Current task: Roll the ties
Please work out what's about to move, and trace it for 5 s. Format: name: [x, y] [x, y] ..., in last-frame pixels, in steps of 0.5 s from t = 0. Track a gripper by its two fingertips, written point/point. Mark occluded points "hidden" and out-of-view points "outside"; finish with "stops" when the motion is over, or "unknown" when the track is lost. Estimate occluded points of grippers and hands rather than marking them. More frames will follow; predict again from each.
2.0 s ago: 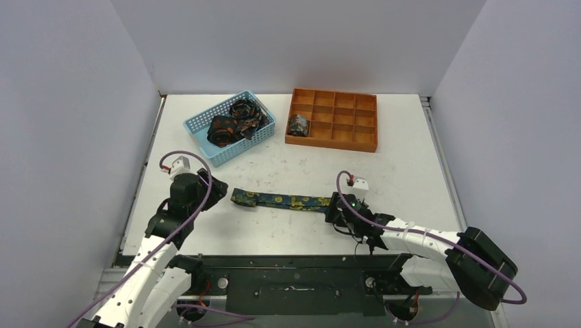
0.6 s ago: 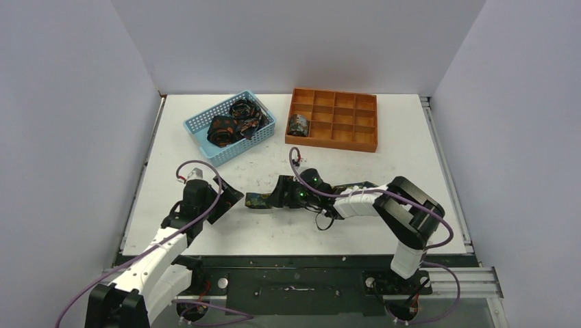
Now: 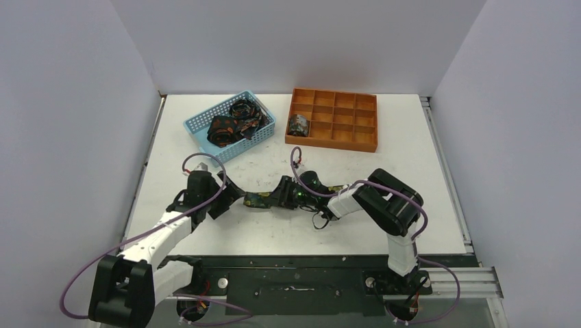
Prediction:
robot's left gripper: [230, 205]/[244, 193] [236, 196]/[248, 186] [237, 195]/[249, 186] [238, 196]/[249, 187] [236, 195]/[248, 187] [237, 186]/[250, 180] [242, 181]/[255, 178] [249, 179]/[260, 178] [257, 181]/[258, 181] [262, 191]/[264, 191] [257, 203]/[259, 202]
robot's right gripper: [265, 201]/[268, 202] [265, 198]/[268, 200] [261, 192]/[264, 192] [262, 190]/[266, 190] [266, 185]/[270, 186] [269, 184]/[272, 185] [269, 183]/[273, 183] [269, 183]/[273, 183] [269, 183]/[273, 183] [282, 188]/[289, 188] [306, 189]/[312, 189]

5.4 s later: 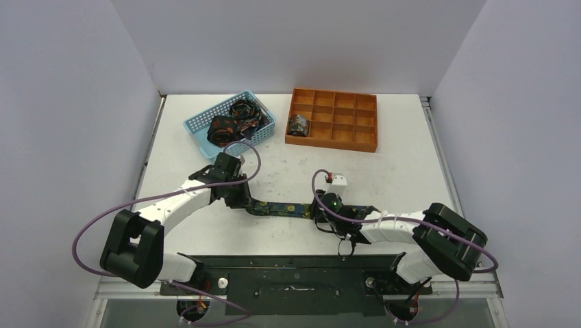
robot's left gripper: [250, 206]/[253, 205] [246, 203]/[249, 203] [242, 202]/[245, 203] [246, 202]/[248, 202] [256, 205]/[259, 206] [262, 208]/[277, 212] [261, 200]/[282, 203] [219, 204]/[234, 199] [222, 208]/[236, 203] [226, 209]/[241, 204] [224, 197]/[245, 191]
robot's right gripper: [310, 208]/[316, 208] [303, 215]/[309, 215] [306, 215]/[319, 214] [319, 218]/[326, 217] [319, 218]/[325, 218] [319, 219]/[326, 219] [315, 212]/[326, 211] [267, 210]/[273, 208] [263, 207]/[267, 206] [271, 207]/[276, 206] [272, 204]/[278, 202]

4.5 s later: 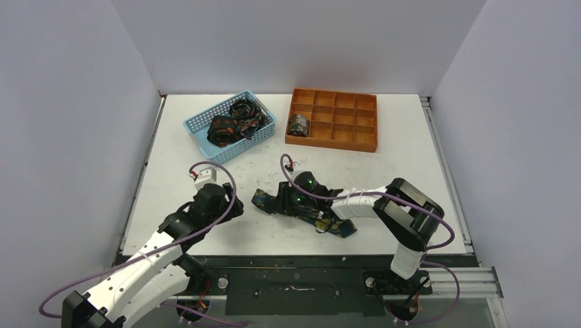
blue and yellow floral tie: [304, 213] [302, 213] [300, 209] [298, 204] [298, 202] [298, 201] [298, 201] [297, 200] [296, 199] stops
robot's left gripper: [226, 209]/[241, 204] [224, 197]/[244, 191] [220, 193]/[241, 186] [218, 193]/[240, 185] [232, 193]/[253, 186] [242, 196]/[260, 192] [245, 202]/[260, 198] [245, 203]/[260, 199] [250, 200]/[259, 196] [257, 198]/[258, 197] [257, 197]/[259, 196]
robot's right gripper: [272, 207]/[276, 207] [272, 203]/[278, 201] [296, 234]/[302, 231] [312, 219]/[319, 219] [312, 210]/[321, 210] [300, 209]/[308, 207] [271, 201]/[279, 199] [266, 199]/[272, 198] [267, 197]/[273, 196] [267, 196]/[273, 196] [292, 191]/[298, 191]

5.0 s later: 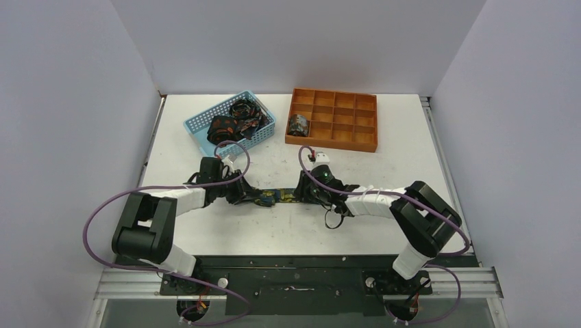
robot's left gripper: [257, 197]/[259, 196] [254, 195]/[256, 194] [251, 198]/[253, 197] [246, 194]/[249, 193] [239, 190]/[242, 190] [240, 188]/[244, 188] [248, 185]/[251, 185] [258, 187]/[261, 187] [262, 189]/[273, 191] [265, 186]/[285, 189] [238, 185]/[258, 182]
robot's right gripper: [295, 192]/[300, 192] [302, 202]/[306, 201] [300, 208]/[304, 208] [298, 211]/[303, 210] [304, 206]/[309, 205] [302, 191]/[307, 190] [304, 197]/[308, 197] [303, 196]/[309, 196] [311, 197]/[322, 197] [318, 197]/[329, 197] [286, 190]/[295, 188]

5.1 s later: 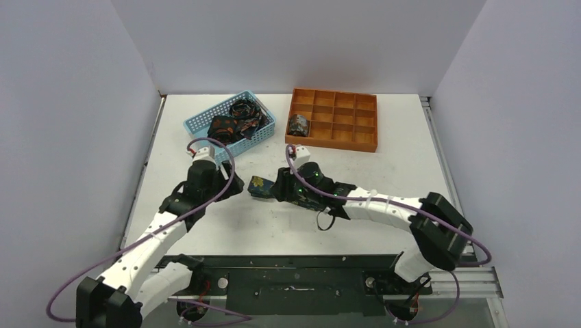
blue and yellow floral tie: [289, 195] [287, 193] [287, 191] [288, 190] [288, 190] [290, 191] [290, 192] [295, 197] [290, 203] [271, 204] [265, 205]
robot's left gripper: [227, 188]/[243, 182] [233, 190]/[244, 185] [234, 189]/[253, 181] [249, 184]/[267, 181] [258, 178]/[272, 177] [264, 178]/[272, 177] [266, 181]/[273, 181] [270, 188]/[273, 188] [264, 196]/[268, 196] [245, 196]/[250, 197] [246, 201]/[249, 203]
robot's right gripper: [271, 189]/[278, 187] [267, 188]/[272, 187] [276, 190]/[281, 190] [276, 189]/[281, 189] [276, 188]/[281, 188] [276, 188]/[281, 189] [276, 189]/[281, 189] [281, 193]/[287, 193] [303, 197]/[310, 197] [313, 213]/[320, 212] [320, 220]/[327, 219]

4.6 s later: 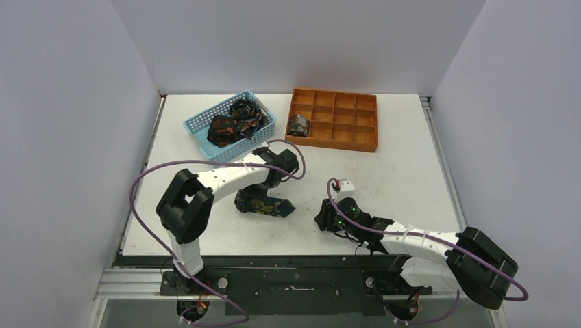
robot's left gripper: [243, 196]/[247, 198] [249, 200]/[252, 203] [253, 202]/[265, 210] [261, 195]/[279, 204] [235, 186]/[259, 186] [220, 196]/[237, 186] [229, 207]/[245, 198] [236, 210]/[250, 201] [240, 215]/[251, 208] [241, 223]/[250, 217] [233, 210]/[250, 197]
robot's right gripper: [316, 218]/[323, 217] [321, 220]/[328, 219] [323, 221]/[330, 221] [323, 220]/[331, 219] [306, 220]/[314, 217] [252, 206]/[258, 203] [257, 199]/[263, 197] [268, 198]/[273, 196] [265, 193]/[273, 191] [255, 176]/[263, 174] [271, 195]/[278, 193]

